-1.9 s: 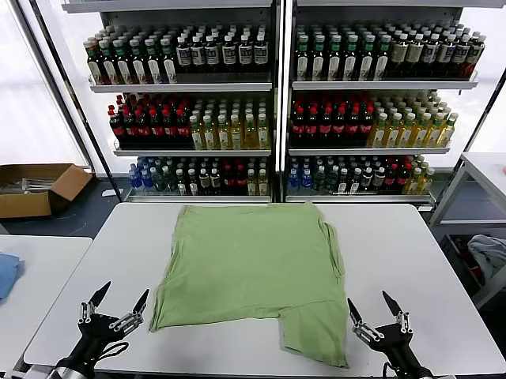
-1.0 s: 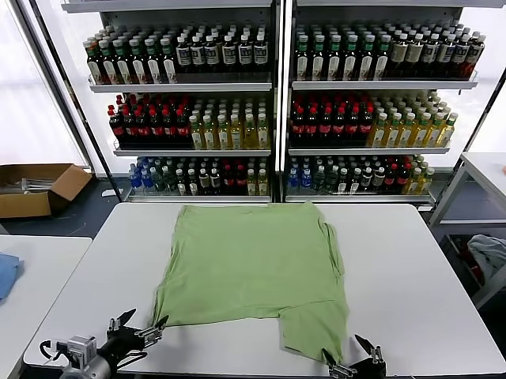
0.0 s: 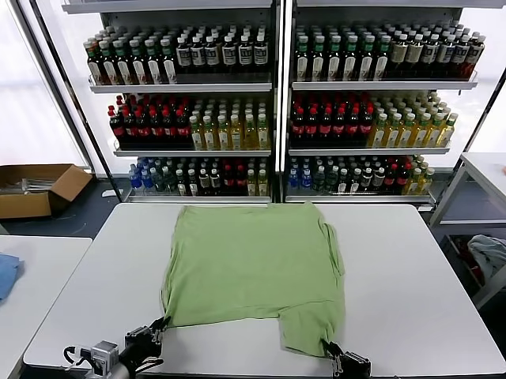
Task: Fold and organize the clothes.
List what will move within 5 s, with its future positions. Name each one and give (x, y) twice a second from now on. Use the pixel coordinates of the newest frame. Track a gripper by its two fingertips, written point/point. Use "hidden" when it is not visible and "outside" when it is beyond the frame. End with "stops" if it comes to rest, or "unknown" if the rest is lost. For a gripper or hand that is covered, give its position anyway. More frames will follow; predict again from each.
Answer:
green polo shirt: (258, 270) (257, 278) (257, 285) (257, 271) (256, 257) (256, 258) (256, 258) (256, 259) (256, 263) (256, 281) (257, 300)
robot's left gripper: (166, 322)/(168, 323) (163, 317)/(164, 318) (154, 322)/(156, 322) (162, 289)/(164, 289) (167, 256)/(168, 257) (155, 257)/(170, 257) (152, 281)/(180, 282) (166, 287)/(179, 288) (168, 294)/(170, 294) (159, 315)/(161, 316) (147, 334)/(152, 335)
robot's right gripper: (323, 337)/(321, 338) (329, 343)/(327, 344) (341, 353)/(338, 353) (344, 293)/(342, 293) (332, 253)/(330, 254) (338, 256)/(322, 260) (350, 282)/(322, 289) (339, 298)/(328, 300) (335, 302)/(333, 302) (347, 328)/(345, 328) (358, 344)/(352, 345)

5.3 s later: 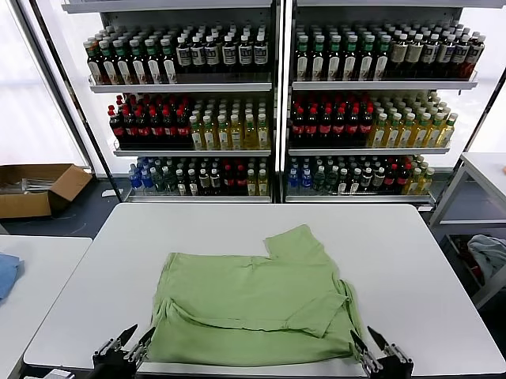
green polo shirt: (256, 306) (256, 306) (256, 306) (256, 306) (256, 306) (256, 306) (256, 305) (256, 316) (257, 321) (258, 324) (259, 325)
robot's left gripper: (137, 325)/(154, 328) (144, 288)/(173, 297) (158, 260)/(182, 269) (164, 250)/(187, 257) (175, 258)/(187, 262) (182, 260)/(183, 261) (178, 250)/(179, 251) (170, 269)/(172, 270) (162, 295)/(171, 298) (132, 299)/(160, 303) (136, 323)/(169, 323)
robot's right gripper: (370, 324)/(353, 328) (366, 266)/(338, 273) (339, 238)/(316, 243) (321, 230)/(299, 235) (309, 236)/(298, 239) (305, 232)/(303, 233) (312, 231)/(311, 232) (328, 265)/(326, 266) (349, 288)/(342, 289) (413, 262)/(386, 265) (455, 270)/(422, 268)

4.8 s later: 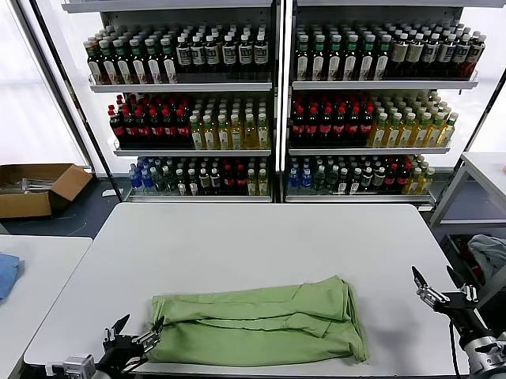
green polo shirt: (259, 325) (259, 325) (260, 325) (227, 317) (195, 308) (162, 300) (168, 304) (174, 307) stops
robot's left gripper: (131, 317)/(164, 318) (148, 322)/(173, 320) (167, 324)/(173, 324) (126, 300)/(128, 300) (58, 247)/(60, 247) (127, 246)/(129, 246) (175, 271)/(177, 271) (209, 296)/(222, 296) (193, 286)/(222, 287) (134, 274)/(163, 273) (125, 288)/(154, 287)
robot's right gripper: (447, 268)/(414, 267) (464, 272)/(429, 270) (466, 274)/(432, 271) (468, 266)/(433, 263) (461, 261)/(426, 259) (459, 260)/(424, 259) (458, 262)/(422, 261) (454, 264)/(419, 263) (454, 265)/(418, 264) (450, 266)/(415, 266) (448, 265)/(413, 264)

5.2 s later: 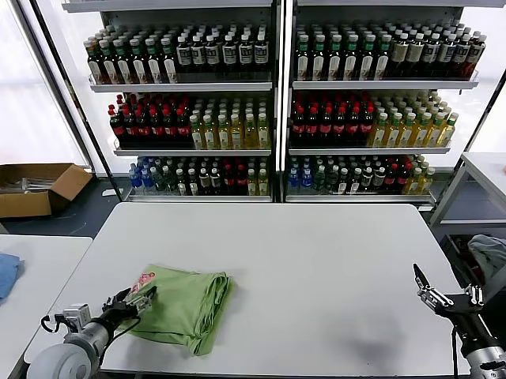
green polo shirt: (177, 308) (183, 309) (147, 296) (57, 281) (116, 286) (182, 292) (223, 294) (227, 294) (226, 295) (229, 294) (267, 292)
robot's left gripper: (131, 290)/(156, 289) (147, 293)/(156, 292) (110, 278)/(112, 278) (18, 255)/(21, 254) (100, 255)/(103, 254) (224, 282)/(225, 281) (263, 289)/(273, 287) (230, 265)/(255, 259) (183, 253)/(210, 242) (171, 255)/(197, 243) (173, 258)/(199, 245)
robot's right gripper: (450, 265)/(414, 264) (451, 264)/(415, 264) (454, 264)/(418, 263) (450, 264)/(414, 263) (439, 272)/(404, 271) (434, 275)/(398, 275) (411, 273)/(376, 275) (342, 286)/(313, 288) (273, 298)/(252, 302) (262, 301)/(257, 302) (306, 293)/(304, 294)

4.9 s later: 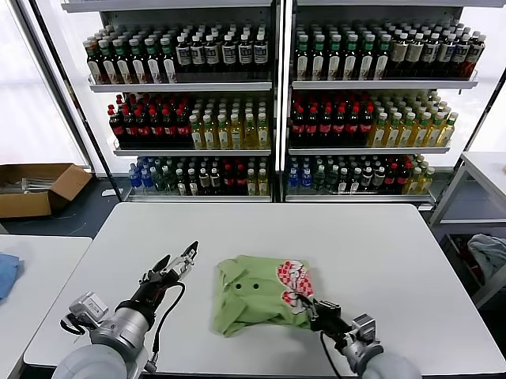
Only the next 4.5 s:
green polo shirt: (263, 293) (288, 288) stops
robot's left gripper: (172, 257)/(198, 244) (180, 262)/(206, 249) (183, 262)/(209, 250) (181, 265)/(207, 252) (183, 262)/(210, 249) (181, 263)/(208, 251) (181, 262)/(207, 250) (163, 255)/(193, 249) (138, 249)/(171, 247) (122, 246)/(155, 245)
robot's right gripper: (300, 294)/(298, 295) (340, 283)/(328, 288) (351, 259)/(322, 268) (324, 285)/(297, 300) (312, 268)/(282, 282) (293, 263)/(266, 272) (296, 253)/(268, 260) (356, 240)/(325, 243) (405, 256)/(371, 258) (441, 271)/(404, 270)

